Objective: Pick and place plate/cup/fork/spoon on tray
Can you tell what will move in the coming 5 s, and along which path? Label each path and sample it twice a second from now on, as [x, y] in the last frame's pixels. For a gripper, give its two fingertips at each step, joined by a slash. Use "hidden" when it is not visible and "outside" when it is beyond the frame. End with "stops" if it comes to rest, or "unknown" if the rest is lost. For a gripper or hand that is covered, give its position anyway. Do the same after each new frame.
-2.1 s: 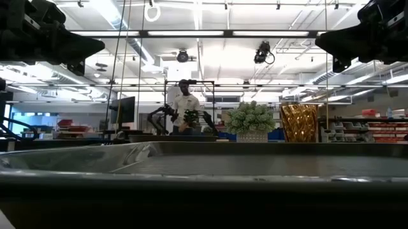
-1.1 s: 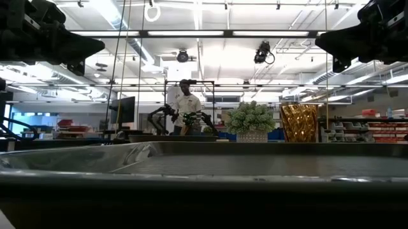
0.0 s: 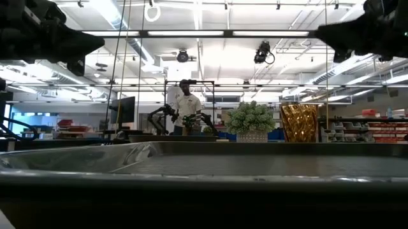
robot's left gripper: [104, 43]/[103, 41] [102, 38]/[101, 36] [99, 23]/[98, 21] [108, 43]/[108, 39] [105, 23]/[101, 18] [105, 25]/[102, 18] [107, 30]/[104, 23] stops
robot's right gripper: [317, 29]/[314, 32] [322, 5]/[319, 11] [311, 23]/[310, 29] [298, 48]/[299, 52] [286, 49]/[288, 52] [275, 58]/[279, 61] [268, 57]/[275, 63] [269, 60]/[277, 66] [282, 85]/[290, 87] [289, 91]/[296, 93] [298, 102]/[303, 103]

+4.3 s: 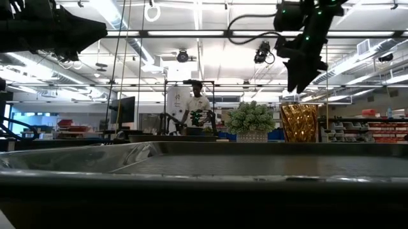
gold textured cup: [300, 125] [300, 125] [300, 125] [300, 125] [302, 123] [312, 114] [322, 105] [351, 101] [378, 109] [385, 115] [387, 116]
robot's right gripper: [289, 91]/[298, 92] [295, 99]/[301, 100] [301, 108]/[305, 109] [301, 111]/[304, 111] [303, 111]/[304, 111] [309, 109]/[309, 109] [318, 93]/[318, 93] [336, 79]/[336, 79] [365, 91]/[365, 91] [378, 95]/[378, 95] [384, 95]/[383, 96]

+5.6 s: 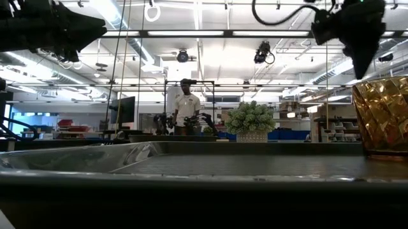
dark round plate: [173, 140] [173, 140] [173, 140] [173, 140] [173, 140] [173, 140] [173, 140] [172, 140] [169, 140] [166, 140] [163, 140]
robot's left gripper: [106, 29]/[105, 23] [107, 29]/[104, 22] [114, 57]/[114, 51] [113, 68]/[114, 62] [118, 104]/[123, 100] [128, 119]/[133, 115] [131, 132]/[138, 129] [129, 142]/[136, 140] [131, 142]/[134, 141] [135, 140]/[137, 140] [135, 140]/[139, 139]
robot's right gripper: [359, 76]/[359, 79] [287, 81]/[288, 84] [234, 93]/[235, 93] [202, 111]/[202, 109] [210, 97]/[210, 94] [208, 88]/[208, 86] [216, 94]/[216, 92] [213, 91]/[213, 90] stops

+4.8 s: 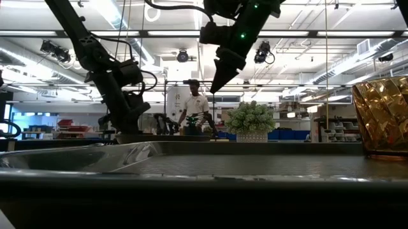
dark round plate: [163, 140] [163, 140] [163, 140] [163, 140] [163, 140] [163, 136] [162, 130] [160, 125] [160, 109] [160, 87] [159, 71]
robot's left gripper: [135, 140]/[138, 139] [135, 140]/[139, 139] [134, 140]/[141, 138] [132, 141]/[138, 141] [134, 141]/[136, 141] [135, 141]/[135, 140] [136, 132]/[137, 132] [140, 123]/[140, 123] [145, 112]/[145, 111] [147, 97]/[147, 97] [151, 79]/[151, 78]
robot's right gripper: [213, 91]/[213, 90] [220, 94]/[221, 93] [221, 94]/[221, 93] [221, 94]/[221, 93] [220, 93]/[220, 92] [221, 94]/[221, 93] [227, 63]/[228, 64] [243, 26]/[243, 28] [262, 24]/[262, 27] [262, 15]/[262, 19] [263, 14]/[263, 18]

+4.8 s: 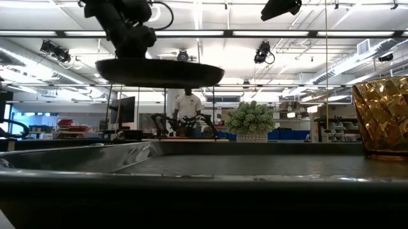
dark round plate: [160, 73] [158, 67] [203, 76] [280, 128] [312, 148] [325, 148] [335, 147] stops
robot's left gripper: [150, 80]/[150, 80] [154, 75]/[154, 75] [188, 95]/[188, 94] [234, 111]/[235, 111] [259, 128]/[259, 128] [272, 121]/[275, 119] [256, 99]/[259, 97] [217, 98]/[217, 101] [179, 114]/[177, 117] [153, 135]/[149, 137] [184, 138]/[181, 138]
robot's right gripper: [263, 14]/[263, 18] [262, 13]/[262, 17] [259, 10]/[259, 14] [256, 6]/[256, 10] [256, 6]/[256, 10] [256, 6]/[256, 10] [256, 5]/[256, 10] [257, 1]/[257, 5] stops

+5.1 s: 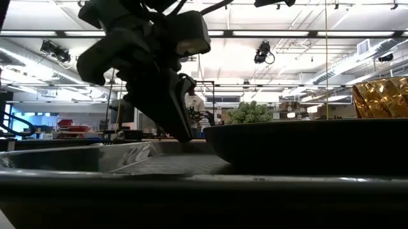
dark round plate: [335, 147] [354, 148] [365, 146] [370, 148] stops
robot's left gripper: [192, 139]/[190, 139] [223, 140]/[222, 140] [247, 133]/[246, 133] [231, 115]/[230, 115] [170, 111]/[168, 111] [129, 107]/[130, 107] [133, 95]/[137, 93] [113, 104]/[118, 103] [87, 116]/[94, 117] [92, 132]/[102, 135] [96, 131]/[110, 134]
robot's right gripper: outside/[256, 4] outside/[255, 3] outside/[254, 2] outside/[254, 2] outside outside/[243, 4] [259, 33]/[260, 33] [279, 17]/[279, 17] [297, 19]/[297, 18] [298, 20]/[297, 20] [298, 15]/[297, 15]

